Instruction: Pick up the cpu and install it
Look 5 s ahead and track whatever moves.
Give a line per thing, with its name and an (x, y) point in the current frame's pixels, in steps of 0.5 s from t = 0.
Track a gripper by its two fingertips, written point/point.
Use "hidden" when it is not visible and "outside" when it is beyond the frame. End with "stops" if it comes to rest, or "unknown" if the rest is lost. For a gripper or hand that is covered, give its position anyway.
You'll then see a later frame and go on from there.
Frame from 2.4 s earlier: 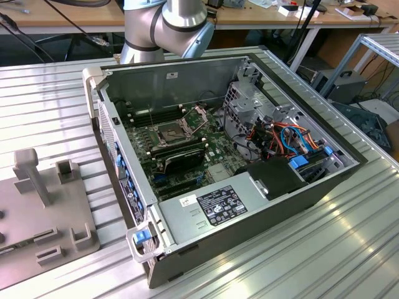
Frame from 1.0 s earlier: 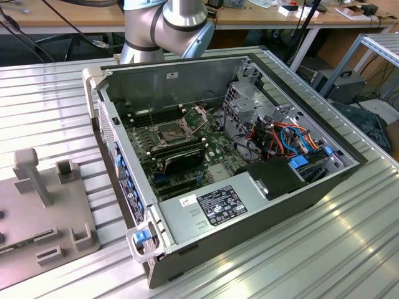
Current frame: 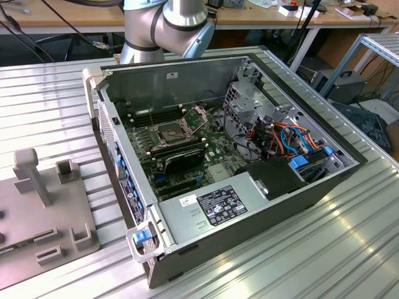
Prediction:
gripper: outside outside outside outside outside outside outside outside outside (7, 153)/outside (10, 152)/outside

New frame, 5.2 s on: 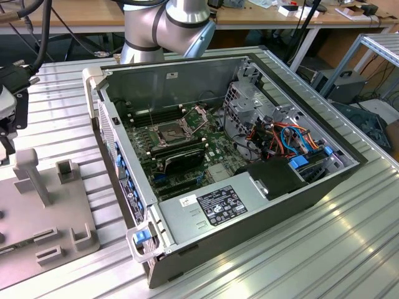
square silver CPU chip: (0, 154) (0, 153) (0, 153) (3, 152) (8, 150) (14, 149) (19, 148) (25, 146) (31, 145) (38, 143) (46, 142)
gripper: (11, 152)/outside (13, 152)/outside (14, 151)/outside (21, 150)/outside (30, 148)/outside (37, 146)/outside (41, 146)/(2, 155) (43, 145)/(5, 154) (50, 143)/(13, 153) (57, 142)/(21, 151) (66, 140)/(30, 149)

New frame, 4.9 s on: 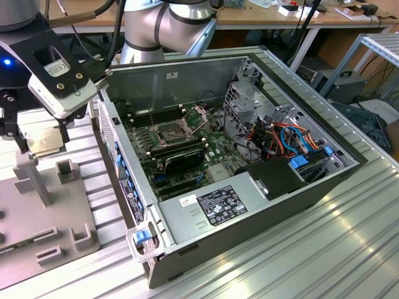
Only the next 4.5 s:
square silver CPU chip: (45, 142) (51, 141) (54, 140) (54, 140) (55, 140) (56, 140) (60, 139) (67, 138) (72, 137) (75, 136)
gripper: (64, 140)/(29, 149) (72, 139)/(37, 147) (73, 138)/(39, 147) (73, 138)/(39, 147) (73, 138)/(39, 147) (74, 138)/(39, 147) (77, 137)/(43, 146) (85, 136)/(52, 144) (89, 135)/(57, 143) (91, 134)/(59, 142)

